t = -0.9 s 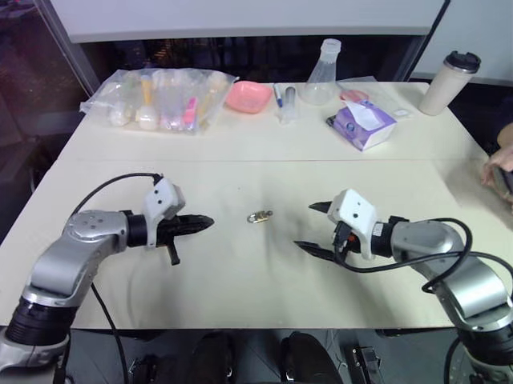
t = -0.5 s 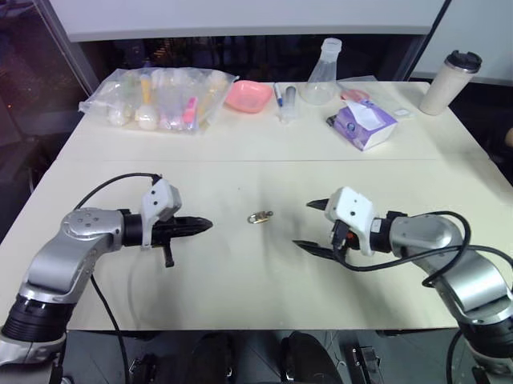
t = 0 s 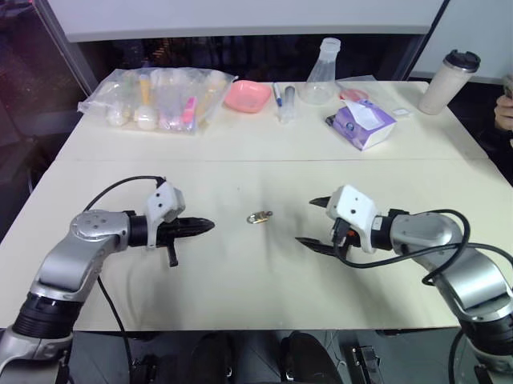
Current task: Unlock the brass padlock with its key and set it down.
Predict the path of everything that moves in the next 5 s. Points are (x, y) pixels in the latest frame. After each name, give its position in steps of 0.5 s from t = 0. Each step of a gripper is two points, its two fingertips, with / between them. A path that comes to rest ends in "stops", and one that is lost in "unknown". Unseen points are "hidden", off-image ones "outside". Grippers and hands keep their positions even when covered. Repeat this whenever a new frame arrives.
brass padlock with key: (260, 217) (260, 217) (260, 217) (259, 216) (256, 195) (256, 188) (256, 189) (256, 193) (255, 196) (253, 198) (250, 197)
left gripper: (215, 224)/(215, 226) (231, 225)/(236, 247) (253, 206)/(262, 234) (262, 208)/(267, 223) (261, 190)/(263, 202) (263, 183)/(264, 196) (264, 184)/(264, 196) (265, 189)/(264, 202) (263, 192)/(260, 205) stops
right gripper: (309, 202)/(295, 238) (309, 199)/(293, 235) (311, 197)/(293, 232) (311, 195)/(293, 229) (288, 172)/(279, 210) (270, 173)/(267, 198) (264, 187)/(264, 189) (264, 191)/(265, 198) (262, 183)/(267, 206) (253, 180)/(259, 204) (247, 188)/(255, 205)

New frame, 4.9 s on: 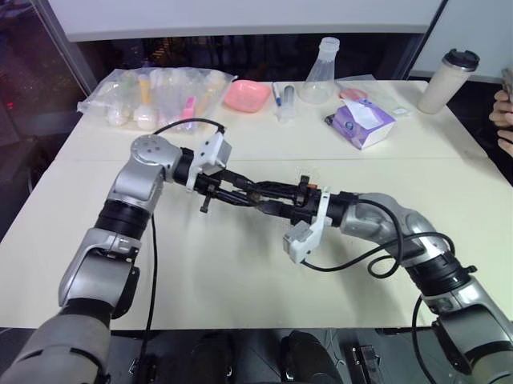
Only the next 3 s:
left gripper: (260, 191)/(256, 205) (260, 190)/(256, 212) (253, 172)/(249, 202) (246, 179)/(244, 193) (240, 195)/(240, 198) (234, 198)/(234, 200) (220, 209)/(220, 210)

